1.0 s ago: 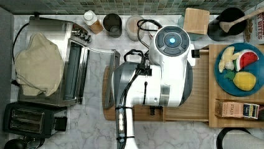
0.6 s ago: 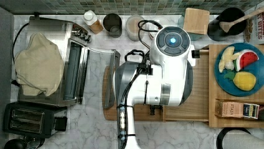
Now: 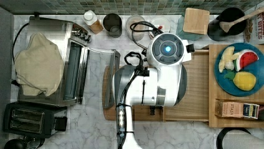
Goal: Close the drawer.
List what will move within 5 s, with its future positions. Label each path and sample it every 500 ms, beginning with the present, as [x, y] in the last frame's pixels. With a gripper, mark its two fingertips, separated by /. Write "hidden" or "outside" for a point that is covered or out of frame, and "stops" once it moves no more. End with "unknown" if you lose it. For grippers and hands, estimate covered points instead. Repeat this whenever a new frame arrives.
wooden drawer with black handle: [186, 85] [186, 85] [186, 85] [186, 85] [186, 85] [187, 85] [194, 85] [210, 85] [223, 85] [233, 86] [233, 86]
gripper: [158, 63]/[155, 61] [148, 70]/[145, 69] [139, 79]/[135, 78] [141, 75]/[138, 75] [144, 82]/[140, 82] [145, 79]/[141, 78] [156, 82]/[152, 82] [172, 82]/[168, 82] [195, 83]/[192, 82] stops

